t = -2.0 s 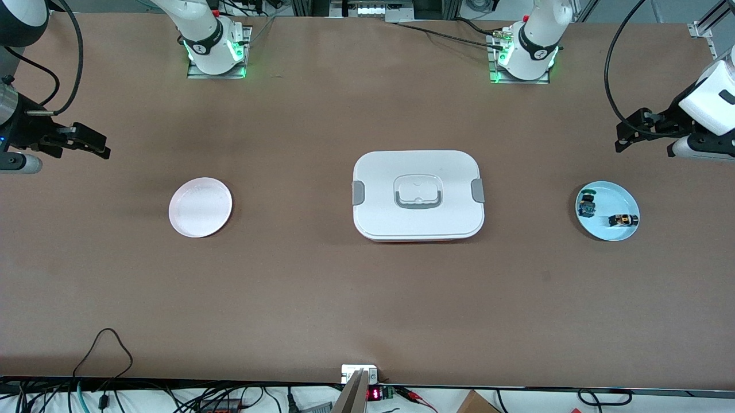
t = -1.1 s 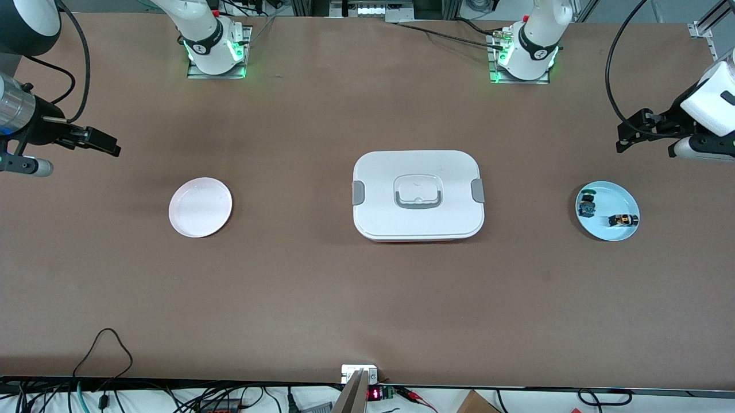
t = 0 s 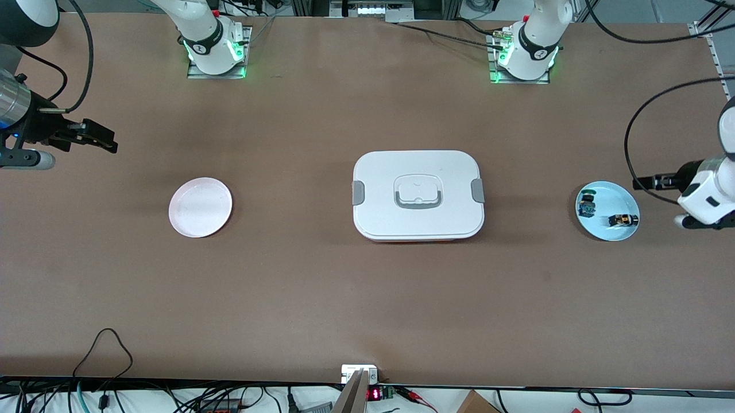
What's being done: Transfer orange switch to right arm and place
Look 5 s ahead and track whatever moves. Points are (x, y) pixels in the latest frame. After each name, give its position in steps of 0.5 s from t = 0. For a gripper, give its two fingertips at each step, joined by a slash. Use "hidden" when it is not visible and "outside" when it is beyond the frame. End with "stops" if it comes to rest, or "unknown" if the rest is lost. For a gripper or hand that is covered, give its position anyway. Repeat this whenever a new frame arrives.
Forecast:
orange and black switch: (622, 220) (622, 220) (622, 220) (622, 220) (622, 220) (624, 220) (626, 219) (600, 193) (538, 189) (468, 181) (397, 162)
robot's left gripper: (635, 184)/(674, 182) (630, 216)/(666, 216) (621, 222)/(653, 223) (608, 222)/(640, 224) (610, 220)/(638, 222) (609, 223)/(632, 224) (616, 224)/(641, 227) (591, 195)/(615, 203) (531, 179)/(541, 197) (466, 165)/(466, 194) (392, 146)/(389, 178)
robot's right gripper: (70, 147)/(113, 149) (68, 152)/(111, 154) (63, 158)/(107, 159) (64, 158)/(108, 159) (60, 162)/(105, 163) (62, 163)/(107, 164) (62, 163)/(107, 163) (63, 163)/(108, 164) (64, 162)/(109, 163) (87, 157)/(127, 156) (137, 141)/(167, 134)

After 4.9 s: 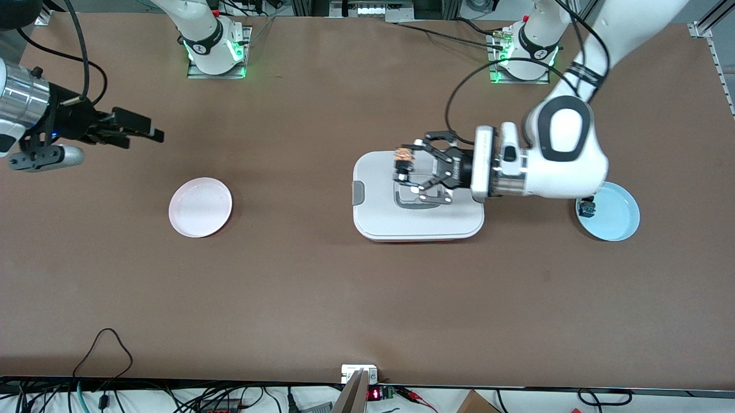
orange and black switch: (403, 164) (358, 148) (335, 140) (335, 140) (335, 140) (335, 140) (335, 140) (335, 139) (331, 137) stops
robot's left gripper: (402, 149)/(399, 182) (340, 127)/(338, 158) (333, 126)/(332, 157) (333, 126)/(332, 157) (333, 126)/(332, 157) (332, 125)/(331, 156) (332, 125)/(331, 156) (332, 125)/(331, 156) (329, 122)/(328, 153) stops
robot's right gripper: (129, 144)/(161, 138) (178, 126)/(201, 113) (217, 126)/(232, 111) (254, 134)/(262, 125) (284, 137)/(284, 131) (306, 138)/(308, 131) (315, 139)/(315, 131) (331, 140)/(330, 132) (337, 138)/(337, 130) stops

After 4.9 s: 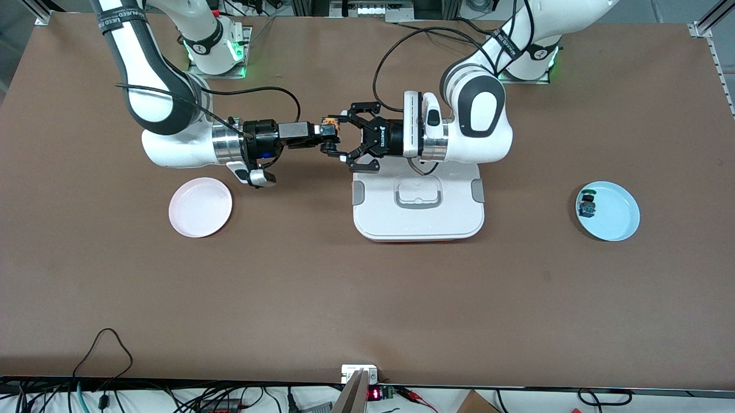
orange and black switch: (330, 135) (328, 135) (326, 135) (320, 138) (307, 143) (277, 146) (250, 154) (225, 164) (203, 178) (186, 191) (189, 197)
robot's left gripper: (328, 121)/(326, 152) (327, 121)/(326, 152) (325, 118)/(324, 150) (328, 113)/(326, 154) (334, 118)/(332, 159) (356, 128)/(352, 170) (358, 120)/(354, 163) (382, 118)/(378, 160) (419, 115)/(426, 153) (493, 126)/(519, 155) (532, 125)/(572, 140)
robot's right gripper: (335, 136)/(335, 129) (339, 131)/(339, 128) (337, 129)/(336, 126) (333, 133)/(332, 130) (318, 139)/(317, 136) (284, 143)/(285, 140) (249, 150)/(253, 145) (221, 162)/(227, 155) (189, 181)/(196, 172) (179, 196)/(186, 186) (184, 204)/(189, 193)

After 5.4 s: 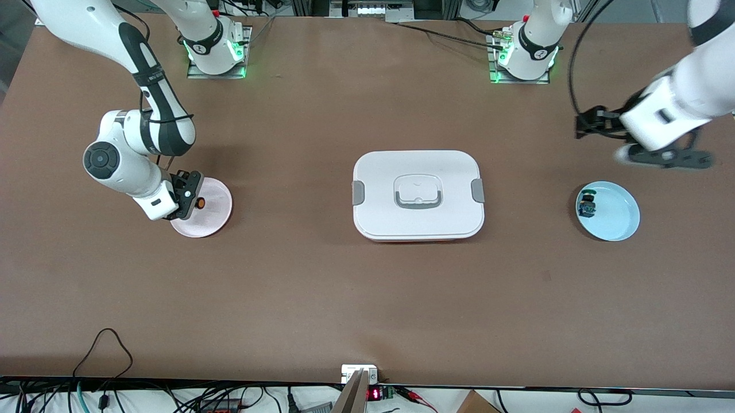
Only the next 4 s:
robot's left gripper: (580, 134)/(625, 139) (618, 148)/(663, 147) stops
robot's right gripper: (188, 209)/(192, 198) (194, 213)/(197, 202) (197, 213)/(200, 202) (191, 220)/(199, 195) (168, 220)/(182, 190) (151, 207)/(178, 180) (160, 176)/(194, 167) (112, 175)/(150, 172) (46, 150)/(92, 150)

